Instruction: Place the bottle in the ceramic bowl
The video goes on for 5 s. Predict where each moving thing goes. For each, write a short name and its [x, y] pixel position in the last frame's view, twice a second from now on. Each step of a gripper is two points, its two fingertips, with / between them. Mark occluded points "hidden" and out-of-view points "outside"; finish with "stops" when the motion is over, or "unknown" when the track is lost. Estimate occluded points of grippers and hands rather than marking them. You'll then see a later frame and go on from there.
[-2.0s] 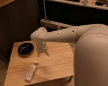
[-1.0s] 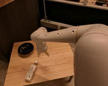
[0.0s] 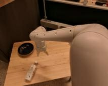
robot's right gripper: [37, 55]/[48, 54] [29, 54]/[39, 52] [25, 57]/[36, 56] [27, 66]/[38, 65] [26, 68]/[37, 68] [26, 70]/[37, 69] [25, 69]/[36, 68] [24, 68]/[36, 67] [23, 67]/[35, 66] [24, 69]/[35, 68] [26, 70]/[36, 69]

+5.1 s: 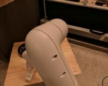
white plastic bottle: [31, 72] [31, 71] [30, 71] [30, 69] [30, 65] [30, 63] [30, 61] [29, 58] [29, 52] [28, 49] [27, 46]
robot's right gripper: [26, 70]/[36, 69] [25, 69]/[34, 68] [29, 68]/[30, 68] [29, 67]/[30, 67] [29, 62]/[30, 62] [29, 61]/[30, 61] [29, 61]/[30, 60] [28, 55]/[29, 55] [28, 50]/[29, 50] [27, 46]/[28, 47] [26, 43]/[27, 43]

